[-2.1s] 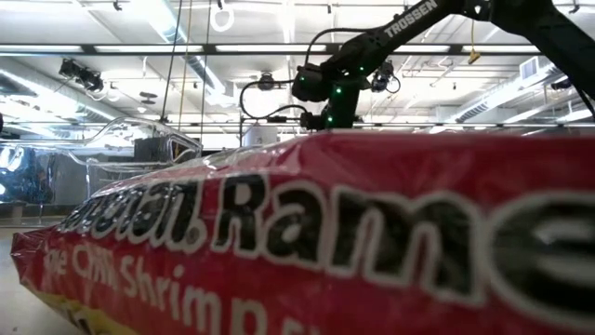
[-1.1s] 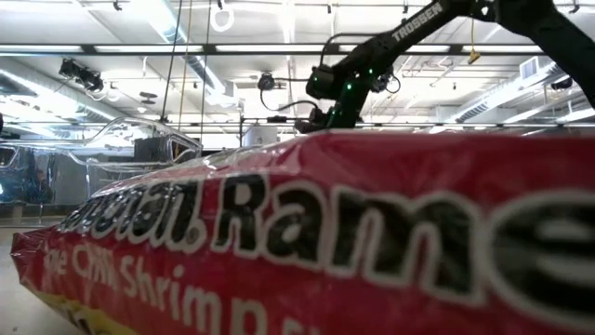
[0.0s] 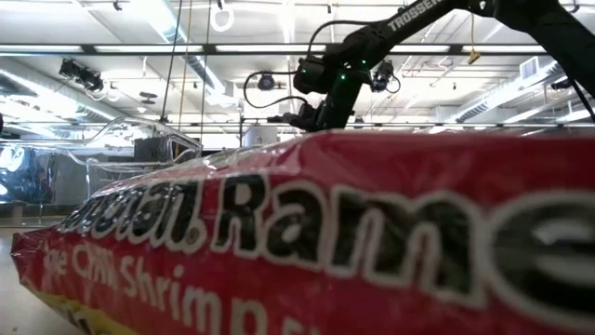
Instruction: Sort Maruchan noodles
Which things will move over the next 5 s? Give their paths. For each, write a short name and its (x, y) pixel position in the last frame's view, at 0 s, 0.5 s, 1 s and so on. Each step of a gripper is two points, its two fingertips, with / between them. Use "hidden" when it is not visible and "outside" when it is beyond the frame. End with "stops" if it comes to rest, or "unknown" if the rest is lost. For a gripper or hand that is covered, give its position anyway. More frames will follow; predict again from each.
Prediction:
robot's right gripper: (308, 174)/(312, 175) (343, 151)/(344, 151) (366, 178)/(367, 178) (355, 182)/(356, 182) (391, 158)/(392, 158) (351, 176)/(352, 176) (373, 170)/(373, 170) (380, 168)/(381, 168) (350, 93)/(351, 93) (331, 198)/(332, 198) (401, 155)/(401, 156)

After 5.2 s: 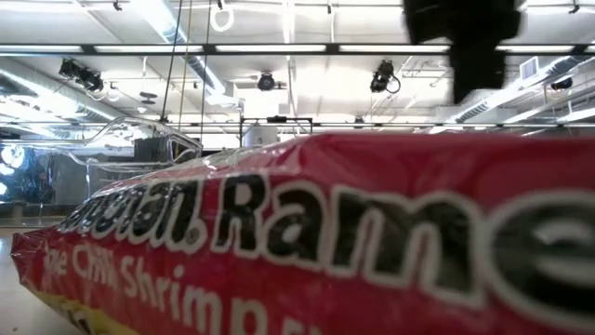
orange ramen packet: hidden hidden hidden hidden hidden hidden hidden hidden (245, 105) (142, 129) (119, 166)
robot's left gripper: outside (249, 12)/outside (271, 39)/(275, 15) (313, 77)/(321, 56) (350, 104)/(364, 76) (366, 182)/(386, 155) (371, 215)/(389, 198) (371, 181)/(373, 180) (223, 89)/(224, 89) (124, 98)/(125, 100) (112, 151)/(113, 152)
robot's right gripper: (449, 99)/(451, 106) (580, 208)/(568, 208) (444, 166)/(442, 163) (576, 216)/(574, 216) (436, 166)/(435, 165) (469, 65)/(469, 68) (462, 40)/(462, 46) (449, 48)/(450, 53) (448, 49)/(449, 53) (445, 43)/(446, 48) (449, 39)/(450, 44)

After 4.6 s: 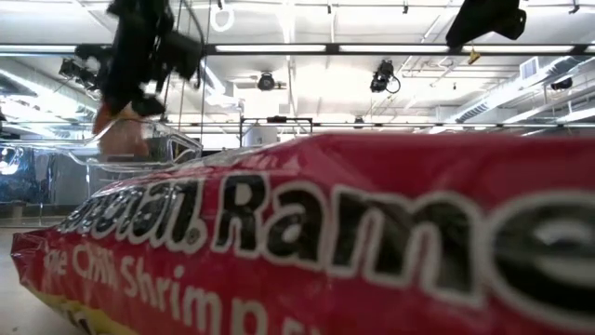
clear plastic bin: (98, 180) (98, 180) (98, 180) (98, 180) (98, 180) (98, 180) (98, 180) (98, 180) (98, 180) (105, 179) (141, 179)
orange ramen packet: (121, 134) (118, 174) (119, 183) (119, 185) (119, 185) (119, 185) (119, 185) (119, 185) (119, 185) (118, 185) (113, 183)
robot's left gripper: (112, 113)/(114, 114) (110, 155)/(112, 156) (109, 165)/(112, 167) (102, 161)/(109, 169) (116, 140)/(124, 148) (183, 106)/(193, 106) (213, 82)/(219, 76) (244, 64)/(250, 46) (276, 102)/(283, 84) (276, 142)/(289, 124) (295, 129)/(317, 106)
robot's right gripper: (447, 42)/(448, 47) (448, 38)/(449, 44) (446, 35)/(447, 41) (445, 30)/(446, 37) (448, 55)/(450, 60) (525, 178)/(527, 177) (507, 201)/(508, 201) (434, 139)/(434, 140) (520, 190)/(520, 189) (417, 162)/(418, 162) (433, 124)/(433, 125)

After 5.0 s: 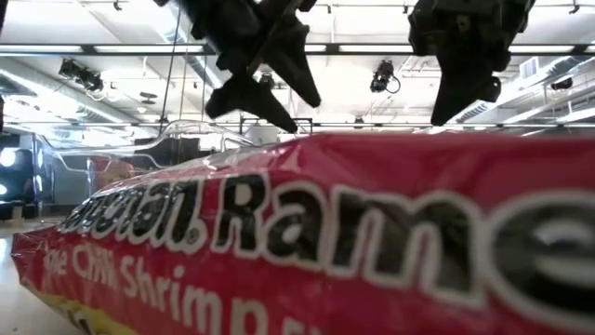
clear plastic bin: (141, 179) (141, 179) (117, 179) (117, 179) (117, 179) (112, 179) (107, 179) stops
robot's left gripper: (295, 129)/(317, 106) (282, 147)/(299, 140) (213, 149)/(225, 157) (158, 135)/(167, 148) (133, 119)/(148, 130) (90, 149)/(110, 160) (96, 132)/(116, 141) (247, 81)/(267, 64) (325, 121)/(348, 102) (322, 199)/(346, 190) (351, 201)/(353, 200)
robot's right gripper: (433, 124)/(433, 125) (439, 127)/(439, 128) (444, 124)/(445, 125) (449, 120)/(449, 120) (485, 108)/(485, 109) (491, 108)/(491, 109) (495, 112)/(496, 113) (497, 120)/(497, 121) (496, 121)/(497, 122) (496, 120)/(496, 121) (504, 98)/(504, 99)

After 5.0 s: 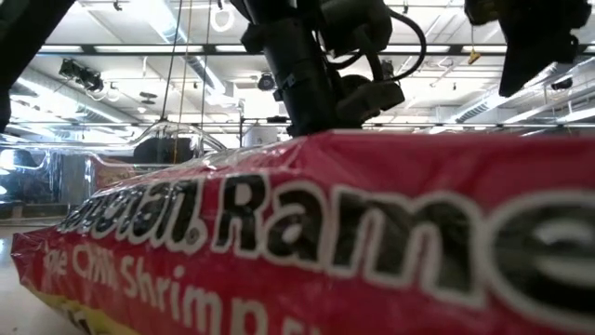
orange ramen packet: hidden hidden (224, 98) (161, 143) (142, 172) (144, 179) (146, 186) stops
robot's left gripper: (351, 201)/(353, 200) (317, 73)/(317, 73) (218, 79)/(218, 79) (165, 124)/(165, 124) (134, 158)/(134, 158) (127, 164)/(128, 166) (126, 148)/(131, 154) (186, 76)/(194, 74) (221, 26)/(227, 19) (227, 0)/outside outside
robot's right gripper: (504, 98)/(504, 99) (504, 83)/(504, 84) (503, 83)/(504, 84) (504, 74)/(505, 75) (509, 74)/(509, 75) (517, 76)/(517, 77) (561, 88)/(561, 89) outside outside outside (498, 123)/(498, 124)

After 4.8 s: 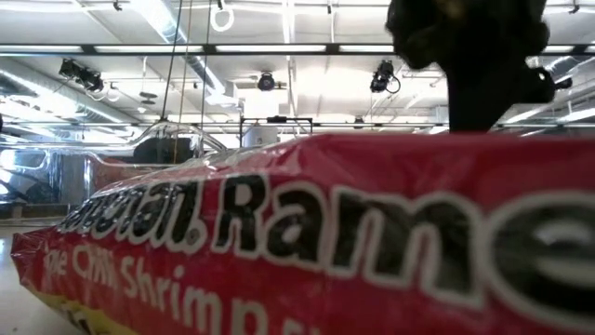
orange ramen packet: hidden hidden hidden hidden hidden hidden hidden hidden hidden (302, 143) (287, 152)
robot's left gripper: outside (277, 32)/(286, 8) (413, 117)/(432, 91) (432, 202)/(456, 182) (370, 219)/(396, 200) (398, 216)/(426, 189) (351, 218)/(378, 199) (349, 223)/(377, 203) (336, 227)/(351, 220) (336, 143)/(337, 143) (290, 70)/(290, 70)
robot's right gripper: (461, 155)/(462, 155) outside outside outside outside (593, 250)/(588, 248) (540, 243)/(536, 242) (477, 237)/(474, 236) (453, 234)/(451, 233) (466, 199)/(463, 198) (435, 131)/(433, 130)

